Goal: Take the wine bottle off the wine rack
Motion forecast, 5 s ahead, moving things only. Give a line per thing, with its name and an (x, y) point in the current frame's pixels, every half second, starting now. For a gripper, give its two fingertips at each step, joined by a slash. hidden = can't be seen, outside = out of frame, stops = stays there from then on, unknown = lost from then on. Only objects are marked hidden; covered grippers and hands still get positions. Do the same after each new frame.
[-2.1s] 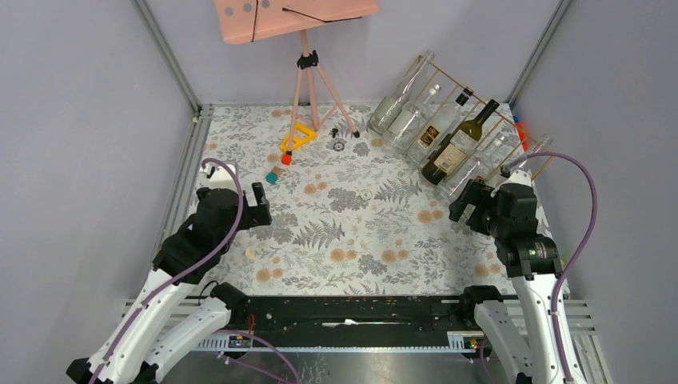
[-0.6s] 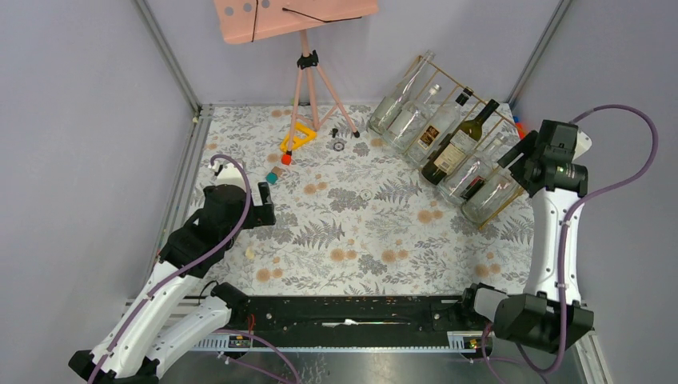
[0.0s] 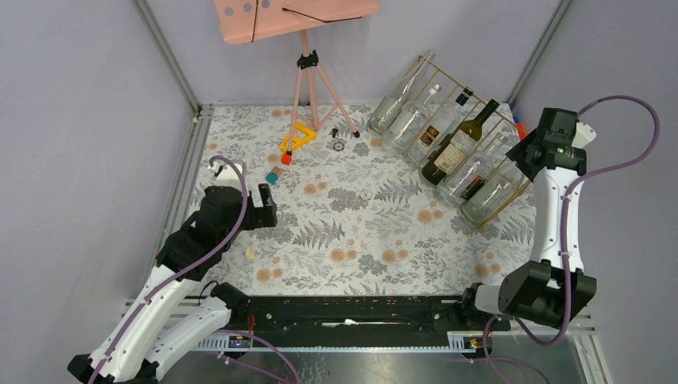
robot's right gripper: (517, 160)/(536, 178) (520, 159)/(537, 175) (523, 151)/(538, 165) (520, 152)/(536, 165) (522, 154)/(535, 164) (524, 154)/(535, 162) (525, 150)/(536, 158) (525, 149)/(535, 158) (524, 150)/(535, 159) (524, 150)/(535, 160) (522, 155)/(533, 164)

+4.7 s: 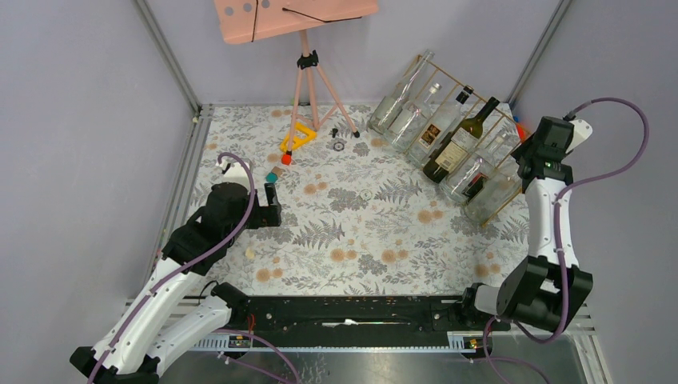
tall clear glass bottle: (499, 187) (494, 190) (485, 195) (458, 195) (410, 200) (366, 206) (349, 211) stops
robot's left gripper: (246, 206)/(280, 206) (246, 206)/(280, 206) (246, 206)/(280, 206) (246, 206)/(280, 206) (246, 206)/(280, 206) (246, 206)/(280, 206) (245, 206)/(279, 206) (245, 206)/(279, 205) (246, 201)/(280, 202) (283, 196)/(314, 211) (320, 199)/(349, 219)
robot's right gripper: (524, 152)/(534, 162) (518, 157)/(530, 166) (504, 161)/(517, 168) (471, 163)/(485, 167) (406, 172)/(420, 170) (352, 184)/(365, 177) (339, 193)/(350, 186) (329, 193)/(354, 180) (337, 178)/(365, 166) (389, 171)/(416, 175) (402, 200)/(427, 204)

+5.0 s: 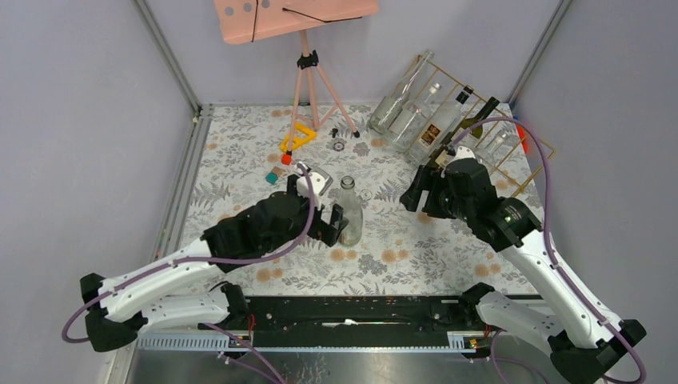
tall clear glass bottle: (347, 213) (347, 213) (347, 212) (339, 206) (300, 191) (244, 165) (229, 158) stops
robot's left gripper: (319, 200)/(348, 220) (332, 186)/(360, 203) (339, 181)/(361, 193) (346, 181)/(357, 186) (296, 156)/(307, 158) (218, 134)/(229, 130) (210, 128)/(221, 124) (193, 117)/(213, 107) (188, 117)/(213, 103) (196, 131)/(226, 113) (266, 192)/(297, 191)
robot's right gripper: (402, 198)/(427, 202) (404, 211)/(429, 214) (405, 214)/(430, 216) (405, 216)/(431, 218) (406, 219)/(431, 221) (404, 222)/(430, 224) (404, 224)/(429, 225) (402, 225)/(428, 226) (403, 225)/(429, 225) (403, 224)/(429, 225) (403, 218)/(430, 223)

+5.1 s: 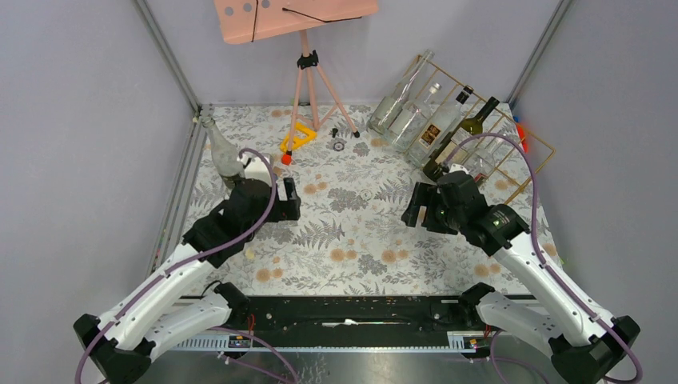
short clear glass bottle: (476, 170) (476, 170) (476, 170) (476, 170) (476, 170) (476, 170) (476, 170) (471, 174) (447, 177) (407, 195) (372, 223)
robot's left gripper: (267, 198)/(298, 198) (257, 214)/(288, 216) (256, 216)/(287, 218) (258, 218)/(288, 222) stops
robot's right gripper: (403, 217)/(430, 222) (417, 173)/(442, 186) (478, 148)/(496, 169) (486, 130)/(501, 144) (490, 139)/(503, 150) (493, 138)/(504, 147) (493, 139)/(503, 146) (492, 143)/(502, 150) (464, 151)/(476, 155) (411, 165)/(423, 163) (364, 203)/(375, 196)

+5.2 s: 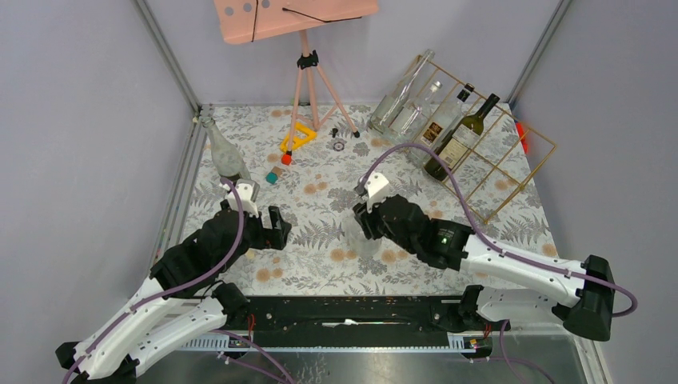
short clear glass bottle: (363, 232) (362, 234) (361, 234) (361, 234) (361, 234) (361, 234) (360, 232) (335, 226) (269, 215) (227, 206) (209, 191)
robot's left gripper: (259, 220)/(290, 224) (266, 218)/(296, 224) (277, 215)/(307, 225) (329, 226)/(357, 250) (342, 215)/(372, 236) (349, 202)/(376, 216) (359, 207)/(370, 212) (340, 203)/(351, 207) (251, 185)/(264, 185) (199, 179)/(211, 174) (175, 166)/(186, 159)
robot's right gripper: (356, 215)/(366, 207) (345, 220)/(363, 205) (351, 205)/(380, 192) (393, 192)/(423, 194) (397, 207)/(426, 207) (398, 212)/(427, 211) (396, 214)/(425, 213) (396, 216)/(424, 214) (392, 217)/(420, 215) stops

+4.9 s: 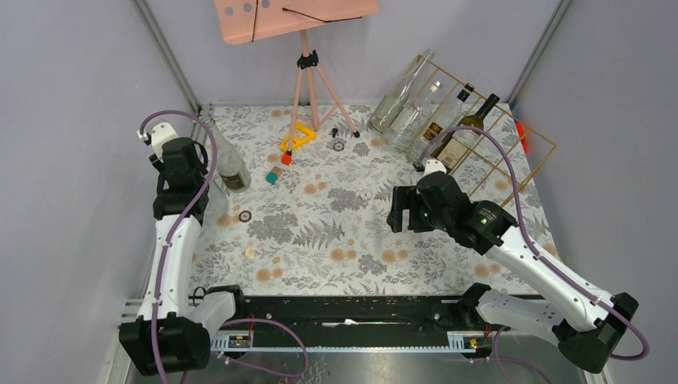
robot's left gripper: (177, 169)/(188, 163) (178, 164)/(188, 157) (182, 166)/(191, 159) (176, 164)/(192, 151) (158, 173)/(185, 147) (167, 181)/(198, 157) (232, 196)/(267, 188) (242, 209)/(276, 206) (246, 214)/(281, 213) stops
robot's right gripper: (389, 219)/(416, 217) (385, 220)/(413, 217) (385, 221)/(412, 217) (385, 221)/(412, 217) (385, 220)/(413, 216) (384, 212)/(412, 209) (396, 192)/(423, 197) (454, 138)/(475, 158) (470, 108)/(486, 123) (474, 101)/(488, 113) (477, 105)/(490, 115)

